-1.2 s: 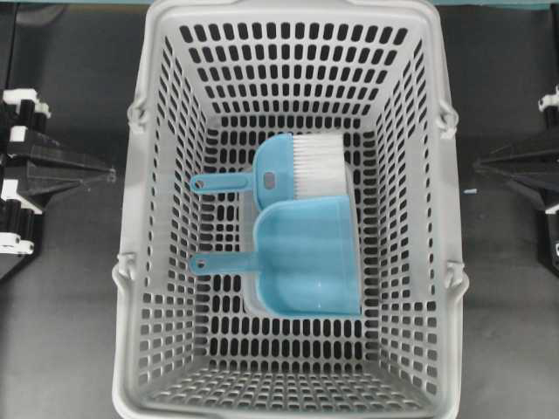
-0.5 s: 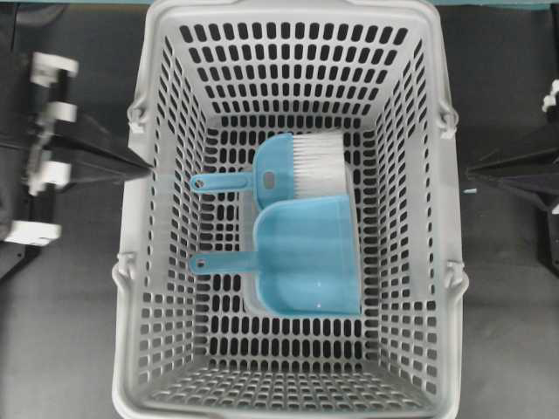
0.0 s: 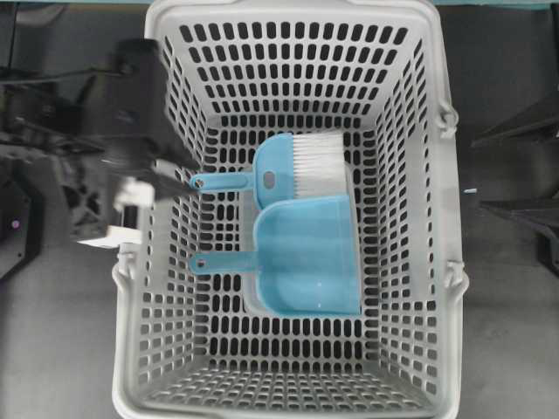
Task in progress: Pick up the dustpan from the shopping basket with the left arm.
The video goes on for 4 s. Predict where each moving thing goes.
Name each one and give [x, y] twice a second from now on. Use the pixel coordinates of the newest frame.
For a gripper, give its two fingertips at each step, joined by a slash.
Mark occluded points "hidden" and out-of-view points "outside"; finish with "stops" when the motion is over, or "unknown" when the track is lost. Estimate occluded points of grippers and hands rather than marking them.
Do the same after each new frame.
blue plastic dustpan: [295, 258] [295, 258] [297, 260] [299, 262] [300, 261] [307, 230] [314, 198] [306, 188] [300, 187]
robot's left gripper: [205, 167]/[203, 202] [251, 201]/[246, 270] [247, 230]/[242, 292] [243, 228]/[239, 289] [249, 239]/[247, 281] [269, 218]/[269, 243] [255, 189]/[254, 218] [244, 182]/[243, 211] [241, 183]/[240, 212]
robot's right gripper: [494, 221]/[487, 143] [495, 220]/[488, 144] [501, 221]/[494, 145] [505, 221]/[498, 145] stops

